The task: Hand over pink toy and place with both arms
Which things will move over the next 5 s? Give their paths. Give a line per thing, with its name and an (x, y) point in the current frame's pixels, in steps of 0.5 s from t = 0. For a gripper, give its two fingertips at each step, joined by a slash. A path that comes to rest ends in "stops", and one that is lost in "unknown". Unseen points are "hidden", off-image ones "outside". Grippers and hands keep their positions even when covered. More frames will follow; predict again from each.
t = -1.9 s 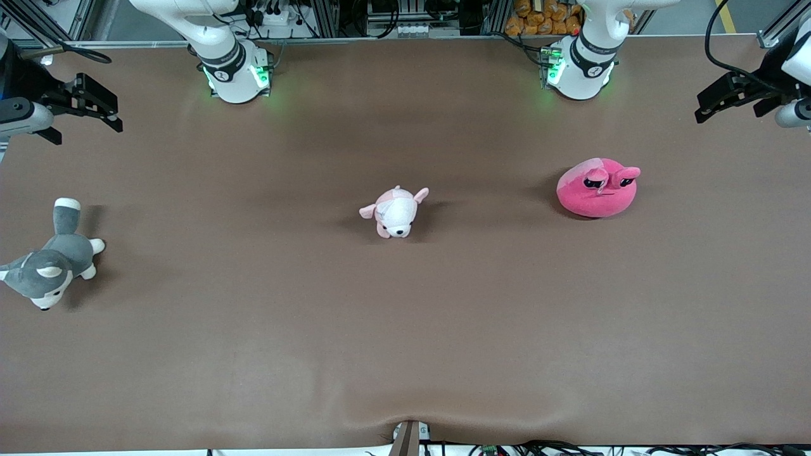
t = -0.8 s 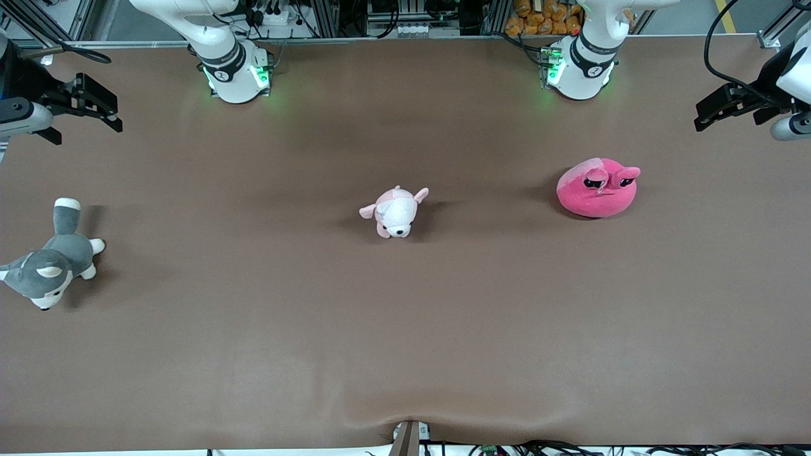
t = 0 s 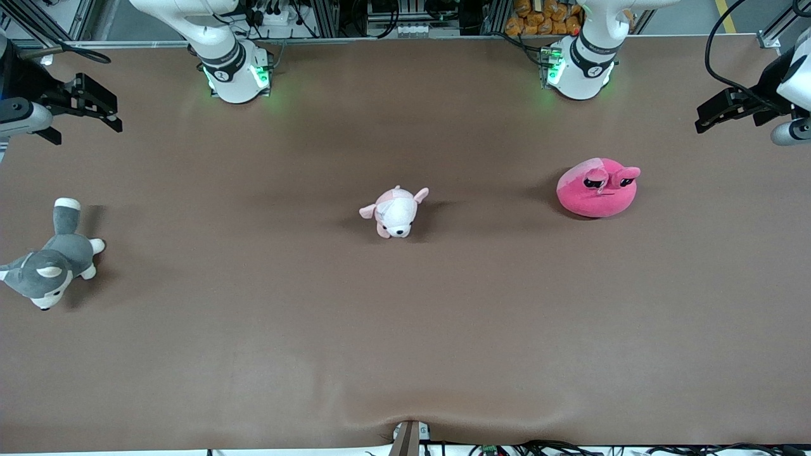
robot's left gripper: (701, 131)/(756, 123) (700, 131)/(754, 123) (697, 131)/(751, 123) (694, 132)/(748, 125) (686, 137)/(738, 128) (681, 152)/(722, 134) (664, 168)/(691, 138) (657, 176)/(670, 138) (657, 183)/(659, 141) (657, 183)/(658, 144) (638, 190)/(639, 154)

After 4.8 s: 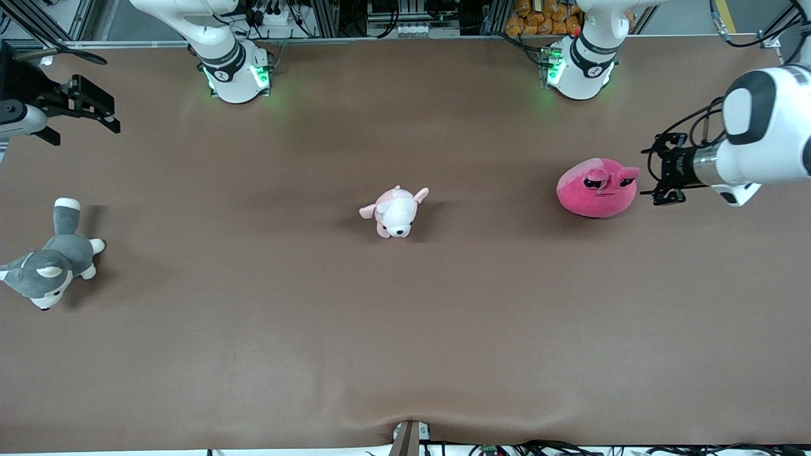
bright pink round plush toy: (597, 189) (597, 189) (597, 189) (591, 191) (531, 190) (473, 188) (431, 187) (408, 188) (382, 196) (342, 211) (301, 226)
robot's left gripper: (645, 189)/(646, 151) (636, 190)/(635, 154) (622, 180)/(622, 166) (611, 179)/(611, 174) (566, 176)/(565, 171) (485, 166)/(484, 161) (432, 164)/(430, 159) (399, 156)/(396, 150) (397, 157)/(395, 152) (401, 163)/(395, 150) (438, 190)/(420, 142)
robot's right gripper: (61, 140)/(116, 128) (61, 140)/(116, 128) (61, 140)/(116, 128) (61, 140)/(116, 129) (108, 157)/(155, 150) (214, 161)/(248, 182) (310, 157)/(327, 196) (379, 150)/(392, 188) (380, 168)/(385, 184) (373, 178)/(374, 182) (320, 200)/(320, 204)

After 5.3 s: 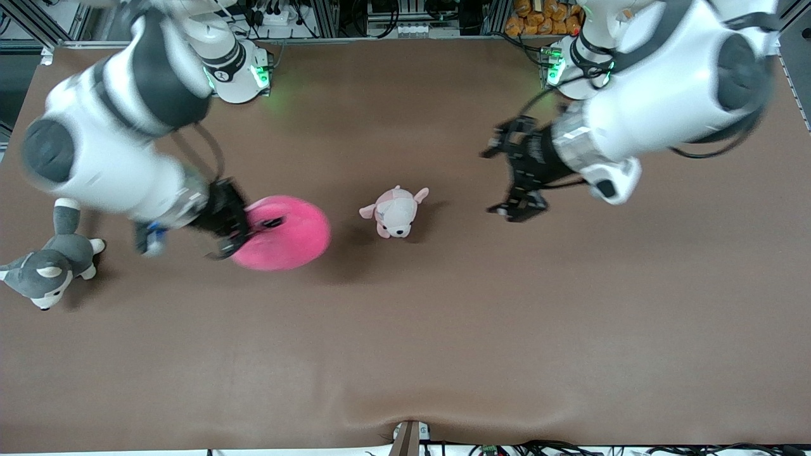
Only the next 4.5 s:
bright pink round plush toy: (280, 234) (202, 253) (197, 258) stops
robot's left gripper: (491, 205)/(485, 155) (604, 222)/(618, 178) (650, 212)/(680, 178) (679, 186)/(721, 162) (693, 150)/(743, 133) (691, 134)/(742, 121) (688, 127)/(741, 117) (691, 123)/(746, 115) (697, 117)/(753, 109) (704, 118)/(761, 109)
robot's right gripper: (258, 224)/(258, 228) (171, 251)/(172, 254) (173, 251)/(178, 264) (130, 227)/(150, 262) (105, 172)/(146, 189) (58, 122)/(117, 110) (71, 129)/(127, 118) (40, 122)/(92, 116) (56, 123)/(111, 116) (54, 123)/(111, 116)

